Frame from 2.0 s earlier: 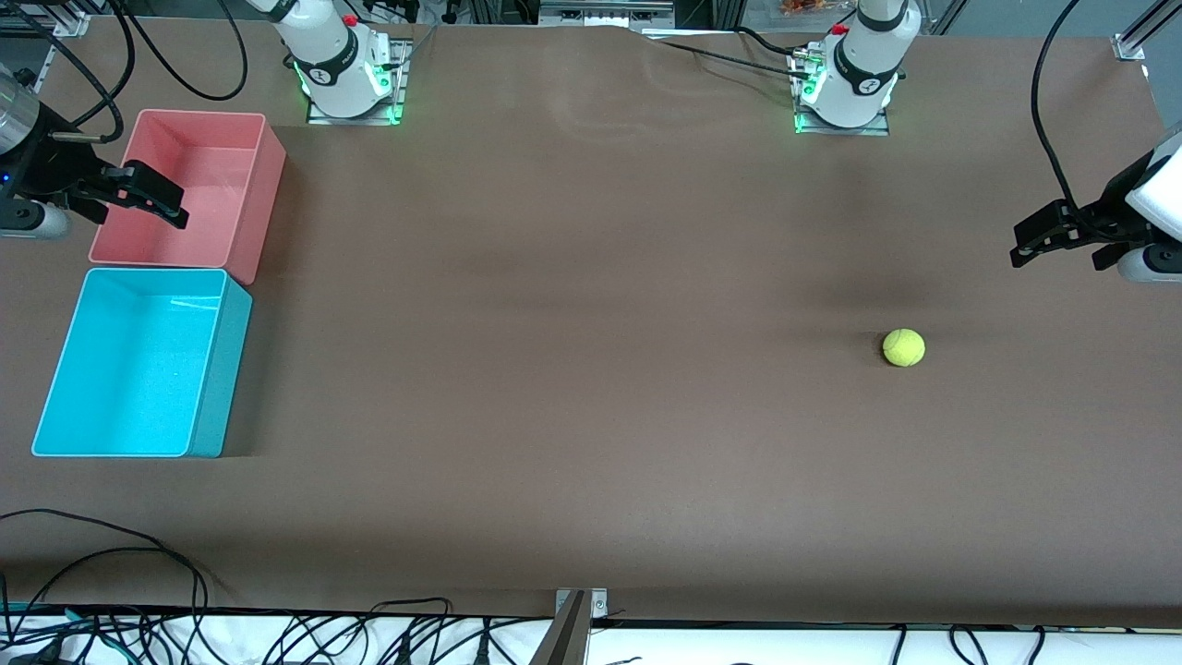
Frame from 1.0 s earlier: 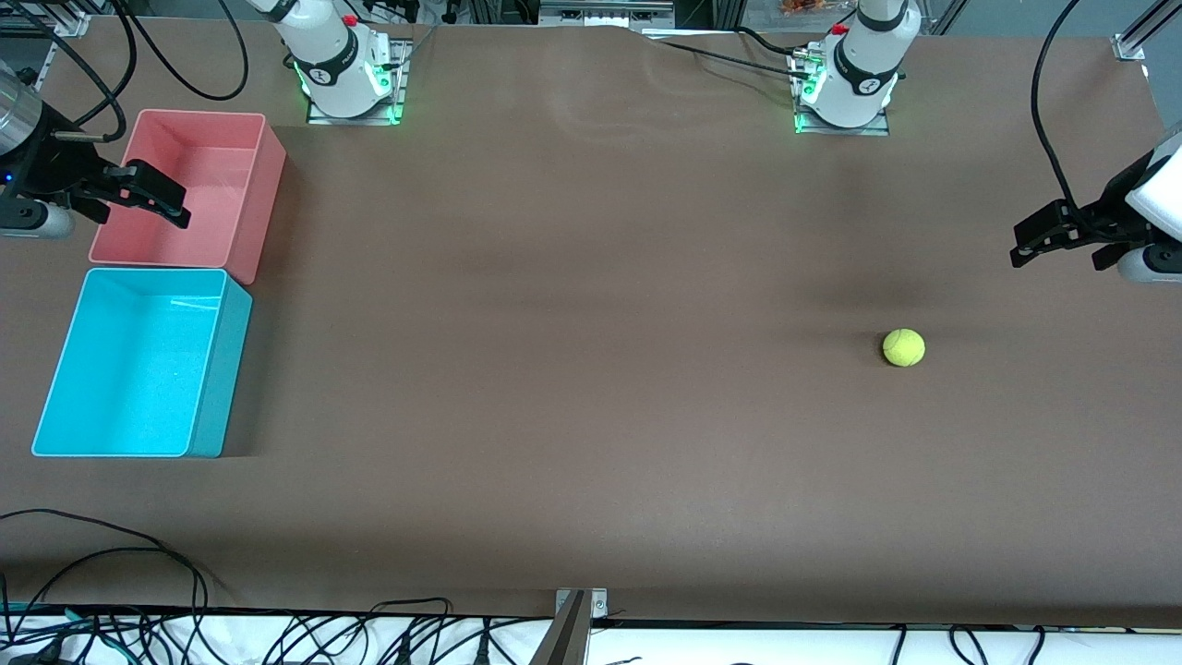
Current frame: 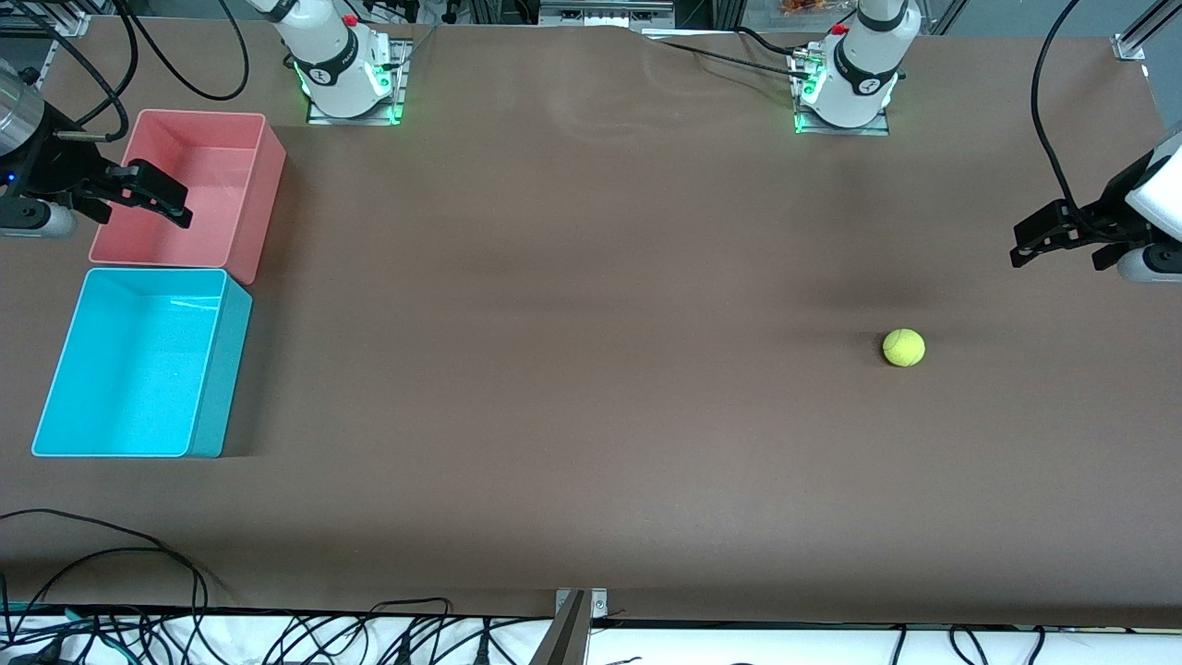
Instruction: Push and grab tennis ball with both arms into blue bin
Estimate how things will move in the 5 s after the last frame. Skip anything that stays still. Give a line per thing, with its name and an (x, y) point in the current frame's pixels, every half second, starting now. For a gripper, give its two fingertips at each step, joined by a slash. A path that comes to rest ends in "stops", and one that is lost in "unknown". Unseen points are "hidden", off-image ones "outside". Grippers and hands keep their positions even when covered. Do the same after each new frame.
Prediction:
robot's left gripper: (1017, 259)/(1092, 262) (1016, 260)/(1092, 262) (1016, 260)/(1092, 263) (1016, 260)/(1092, 263) (1016, 260)/(1092, 263) (1015, 260)/(1091, 263) (1014, 262)/(1088, 265) (1032, 269)/(1055, 266) (1022, 282)/(1023, 281) (1003, 323)/(1003, 322) (967, 335)/(967, 334)

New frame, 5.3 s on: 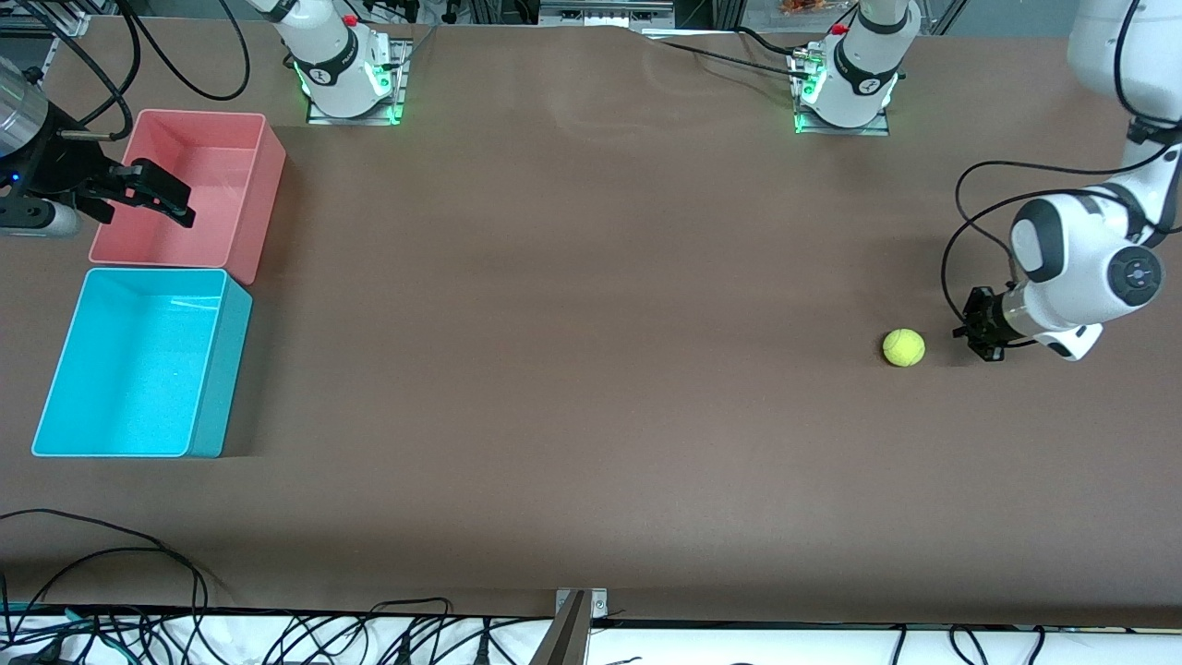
yellow tennis ball: (903, 347) (901, 347) (899, 347) (898, 347) (766, 355) (660, 355) (553, 356) (471, 349) (412, 335) (374, 324) (364, 319)
robot's left gripper: (957, 335)/(957, 335) (948, 341)/(948, 340) (1010, 333)/(1010, 333) (915, 344)/(915, 344) (907, 342)/(907, 341) (945, 346)/(945, 345) (1011, 354)/(1011, 354) (1044, 347)/(1047, 345) (1033, 330)/(1086, 315) (1055, 328)/(1125, 310) (1072, 310)/(1145, 293)
robot's right gripper: (113, 217)/(188, 220) (113, 217)/(188, 220) (113, 217)/(188, 220) (113, 217)/(188, 220) (113, 217)/(188, 220) (113, 217)/(188, 220) (113, 217)/(188, 220) (114, 217)/(188, 220) (123, 214)/(197, 216) (179, 243)/(246, 244) (236, 274)/(296, 273)

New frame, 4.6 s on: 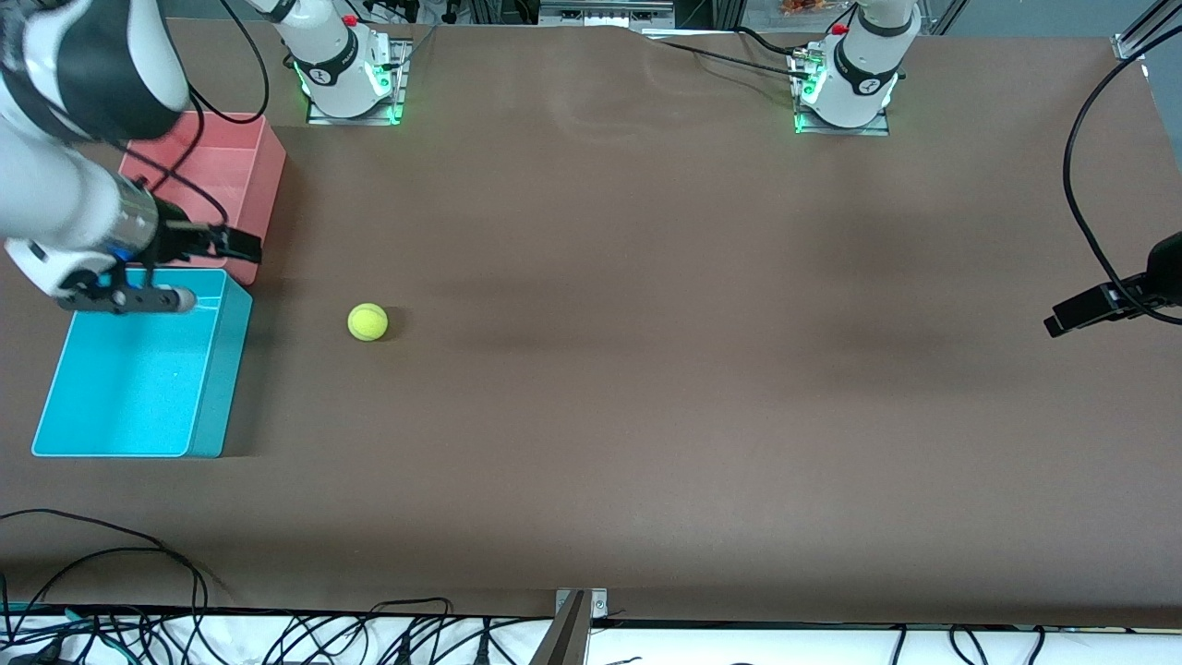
yellow tennis ball: (367, 321) (364, 318) (360, 315) (356, 312) (356, 312) (356, 312) (353, 313) (319, 312) (240, 306) (161, 301) (176, 302)
robot's left gripper: (1052, 327)/(1122, 310) (1079, 308)/(1152, 290) (1085, 291)/(1156, 269) (1022, 240)/(1092, 223) stops
robot's right gripper: (190, 255)/(256, 256) (243, 275)/(301, 274) (281, 283)/(333, 282) (299, 299)/(348, 297) (317, 310)/(365, 308) (328, 317)/(375, 314) (340, 318)/(372, 316) (321, 318)/(355, 316) (188, 305)/(229, 298) (147, 306)/(184, 297) (162, 317)/(193, 306)

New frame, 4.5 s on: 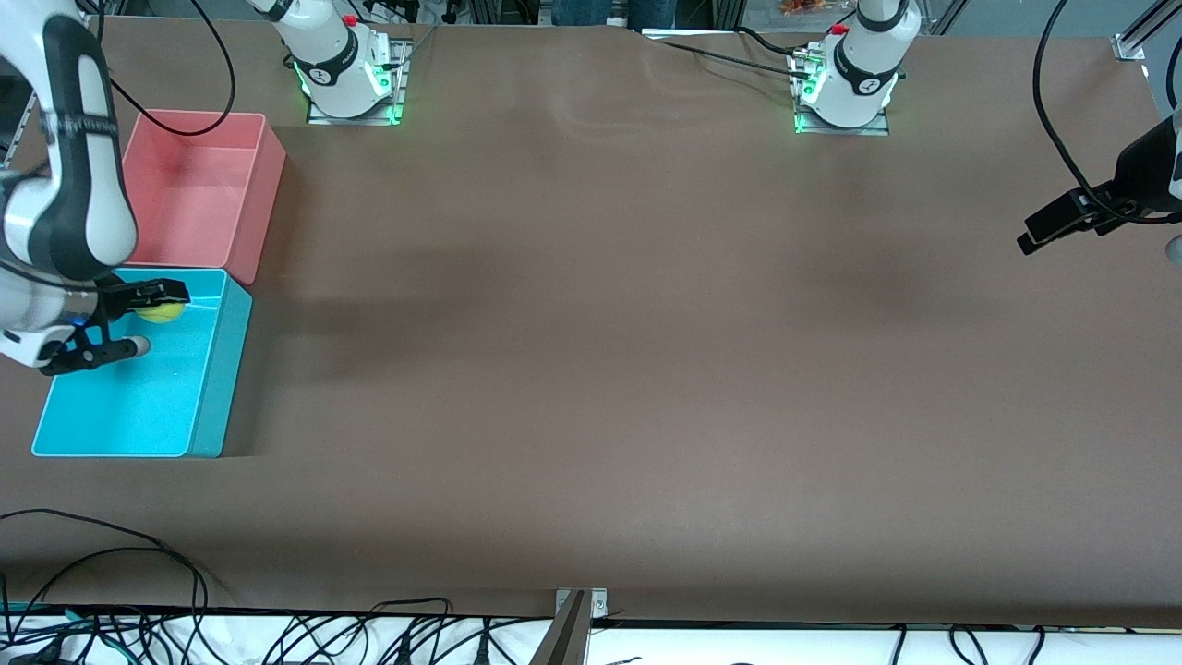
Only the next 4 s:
yellow tennis ball: (161, 301) (176, 302) (191, 304) (207, 305) stops
robot's right gripper: (147, 306)/(184, 297) (162, 317)/(193, 306) (167, 320)/(207, 305) (148, 327)/(192, 310) (105, 302)/(158, 287) (77, 273)/(146, 258) (93, 247)/(165, 238) (78, 205)/(152, 200) (81, 200)/(155, 197)

